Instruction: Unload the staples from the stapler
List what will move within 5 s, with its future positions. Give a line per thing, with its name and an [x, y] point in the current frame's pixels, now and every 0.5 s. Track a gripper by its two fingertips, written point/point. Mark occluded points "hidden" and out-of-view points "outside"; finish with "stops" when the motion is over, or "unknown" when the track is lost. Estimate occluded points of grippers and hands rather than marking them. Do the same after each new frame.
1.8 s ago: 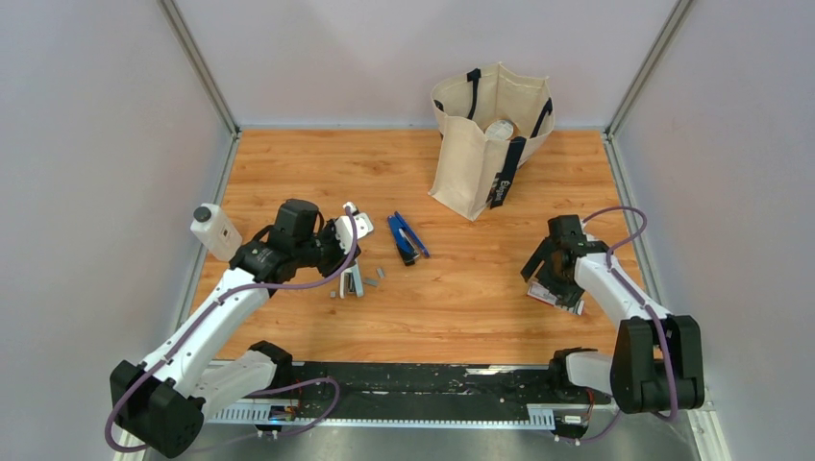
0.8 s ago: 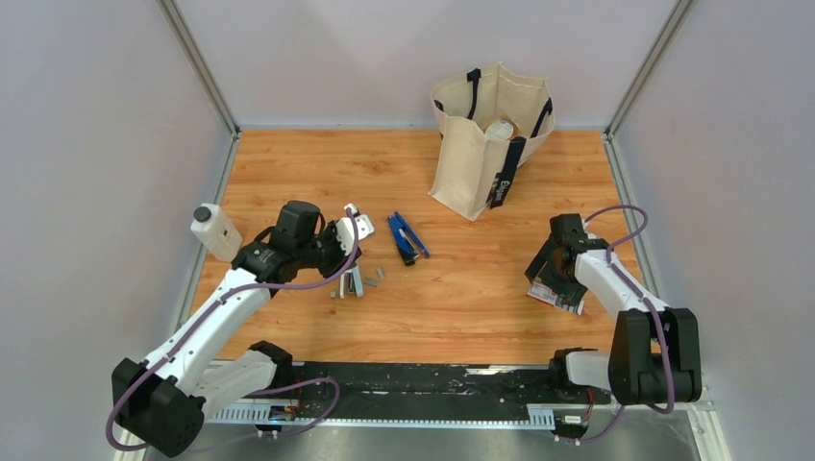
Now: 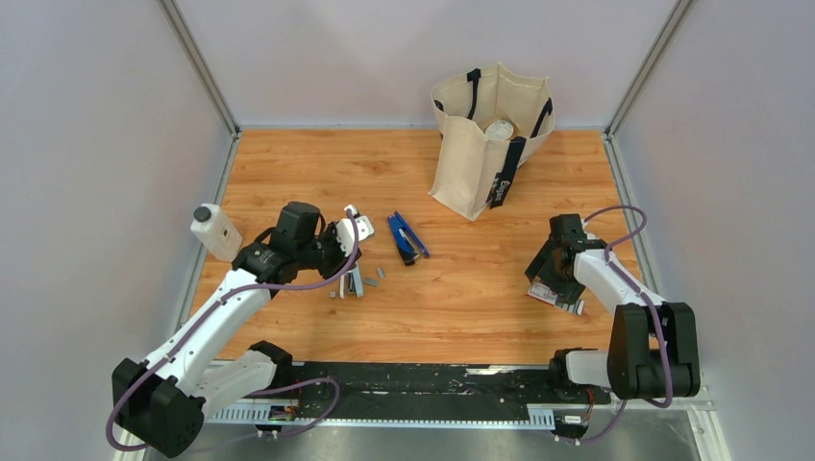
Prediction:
small staple box with open tray: [555, 298] [541, 293] [514, 285] [466, 282] [447, 285] stops
robot's left gripper: [350, 254]/[356, 265] [350, 254]/[356, 265] [349, 253]/[355, 265] [347, 251]/[353, 263] [346, 253]/[352, 265] [348, 256]/[354, 267] [364, 274]/[366, 286] [372, 279]/[372, 292] [372, 283]/[371, 296] [374, 286]/[373, 295] [377, 289]/[377, 293]
robot's right gripper: [533, 281]/[558, 298] [517, 279]/[544, 294] [489, 275]/[516, 287] [446, 273]/[472, 281] [423, 278]/[452, 286] [431, 259]/[459, 268] [447, 260]/[471, 265] [447, 263]/[468, 266] [448, 269]/[469, 272] [444, 266]/[463, 267] [443, 277]/[461, 277]

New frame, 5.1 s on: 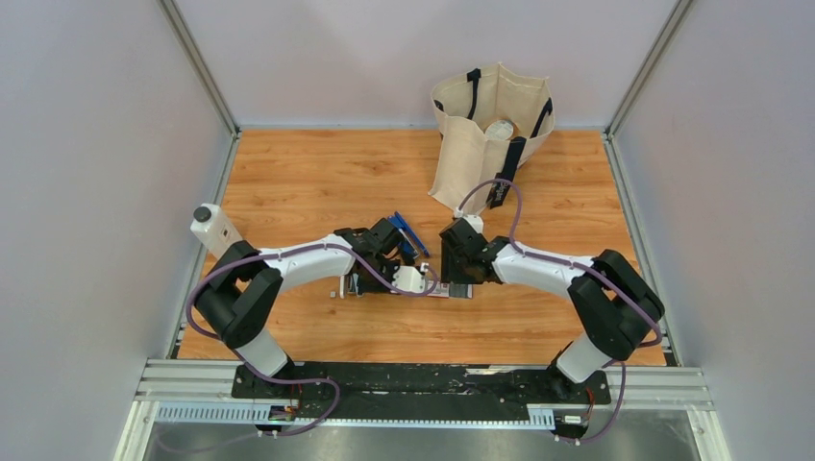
robot's left gripper: [378, 289]/[377, 293] [377, 295]/[377, 295] [397, 287]/[396, 288] [373, 260]/[368, 291] [356, 258]/[350, 292] [378, 292]/[369, 312] [385, 289]/[377, 308] [383, 288]/[374, 307] [381, 289]/[377, 299] [374, 293]/[372, 298] [374, 296]/[373, 297]
robot's right gripper: [444, 278]/[462, 279] [458, 272]/[476, 274] [468, 266]/[486, 269] [473, 265]/[493, 268] [474, 263]/[493, 267] [476, 258]/[496, 263] [479, 255]/[499, 260] stops

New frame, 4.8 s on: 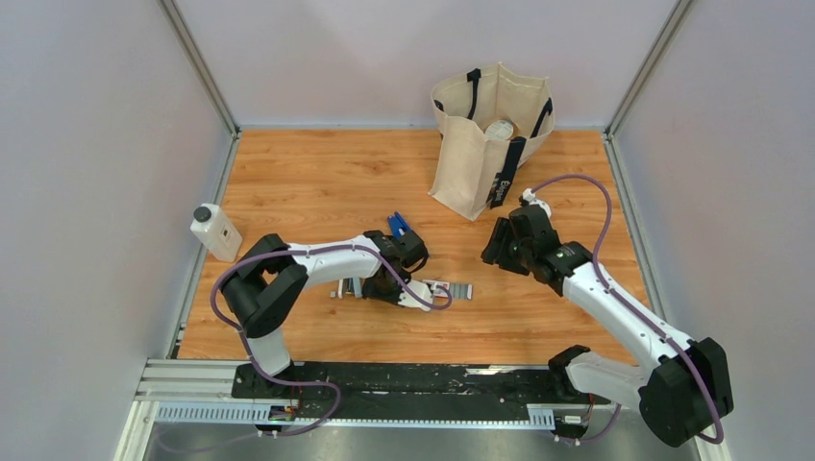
robot's left gripper: [374, 294]/[373, 298] [392, 284]/[392, 284] [422, 218]/[422, 218] [434, 206]/[434, 206] [433, 211]/[433, 211] [433, 210]/[433, 210] [432, 209]/[432, 209] [422, 199]/[422, 202] [388, 222]/[399, 233] [370, 249]/[379, 263] [366, 250]/[375, 265]
robot's right gripper: [484, 255]/[503, 261] [485, 254]/[506, 260] [465, 231]/[485, 230] [453, 213]/[462, 206] [435, 219]/[442, 212] [428, 219]/[433, 215] [428, 217]/[430, 216] [437, 224]/[439, 224] [455, 260]/[458, 260] [456, 288]/[460, 289] [456, 294]/[460, 294]

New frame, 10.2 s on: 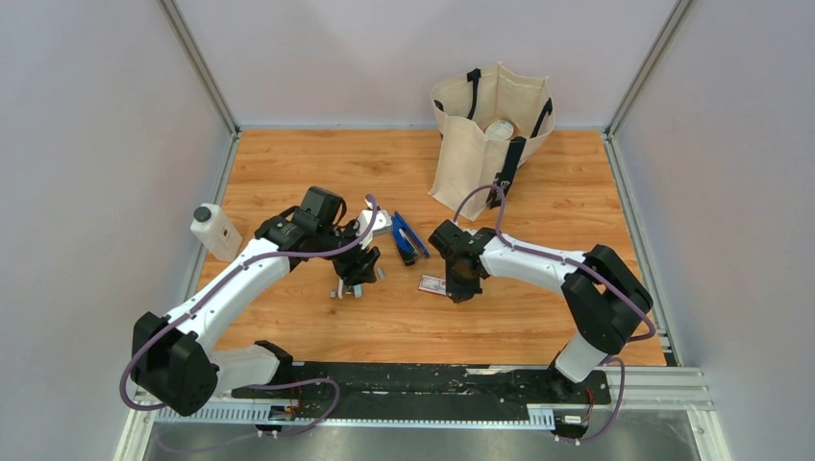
robot's left gripper: [369, 262]/[376, 280] [369, 262]/[377, 280] [370, 263]/[377, 281] [371, 264]/[378, 282] [371, 265]/[378, 283] [371, 264]/[378, 283] [370, 268]/[376, 286] [375, 262]/[378, 286] [380, 261]/[377, 285] [387, 255]/[378, 278] [388, 266]/[373, 285]
robot's right gripper: [455, 300]/[456, 300] [451, 293]/[452, 293] [452, 288]/[453, 288] [460, 289]/[460, 289] [455, 291]/[455, 291] [453, 291]/[453, 291] [453, 263]/[455, 264] [448, 271]/[449, 271] [445, 277]/[446, 277] [449, 279]/[451, 279] [468, 263]/[470, 263]

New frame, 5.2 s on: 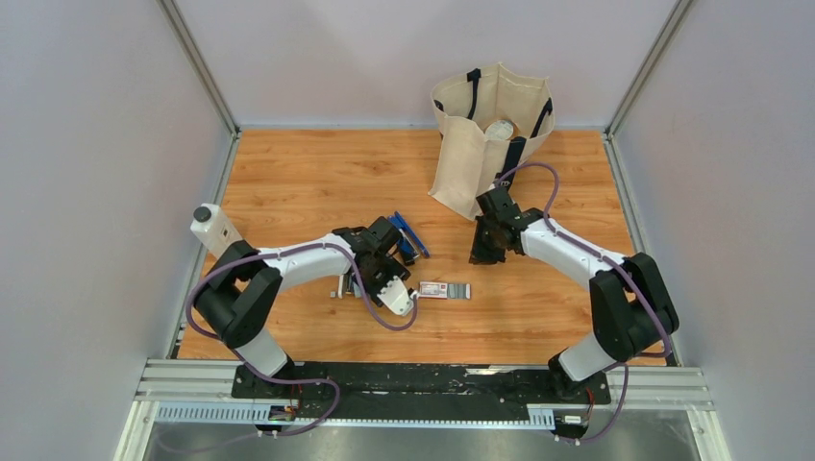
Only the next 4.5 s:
robot's left gripper: [388, 269]/[374, 284] [387, 275]/[377, 283] [384, 276]/[379, 280] [396, 274]/[393, 278] [407, 265]/[405, 272] [411, 265]/[407, 282] [439, 249]/[431, 268] [451, 261]/[437, 276] [455, 264]/[440, 276] [455, 263]/[444, 272]
robot's right gripper: [471, 260]/[473, 261] [473, 261]/[475, 261] [474, 260]/[476, 261] [476, 265]/[478, 266] [480, 278]/[482, 278] [485, 276]/[489, 277] [497, 259]/[507, 261] [506, 254]/[516, 257] [507, 251]/[516, 254] [508, 246]/[516, 249]

